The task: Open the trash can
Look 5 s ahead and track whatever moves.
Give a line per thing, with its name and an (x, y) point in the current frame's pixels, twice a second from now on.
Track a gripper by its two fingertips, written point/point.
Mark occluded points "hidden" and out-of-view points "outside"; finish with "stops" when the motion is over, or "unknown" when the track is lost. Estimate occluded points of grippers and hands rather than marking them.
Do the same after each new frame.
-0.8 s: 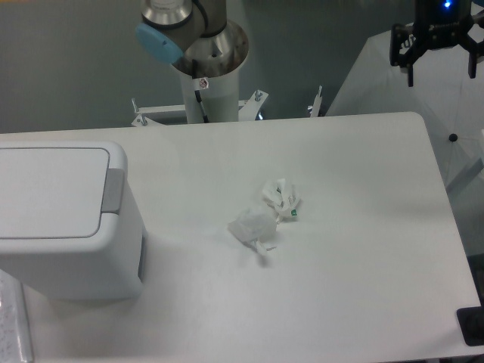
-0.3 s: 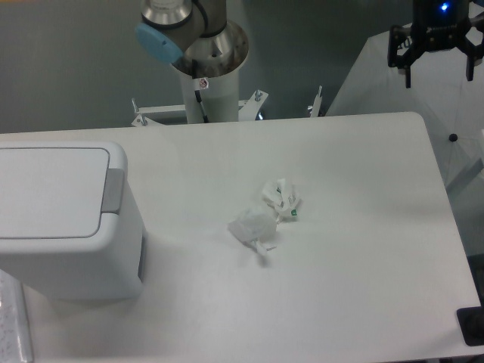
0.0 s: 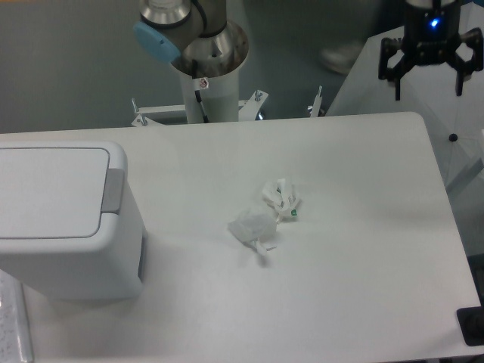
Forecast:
gripper: (459, 91)/(401, 96) (425, 131)/(371, 135) (380, 187)/(332, 187) (338, 219)/(290, 220) (258, 218)/(208, 210) (188, 209)/(135, 195) (181, 207)/(128, 192) (176, 211)/(123, 196) (173, 215)/(120, 199) stops

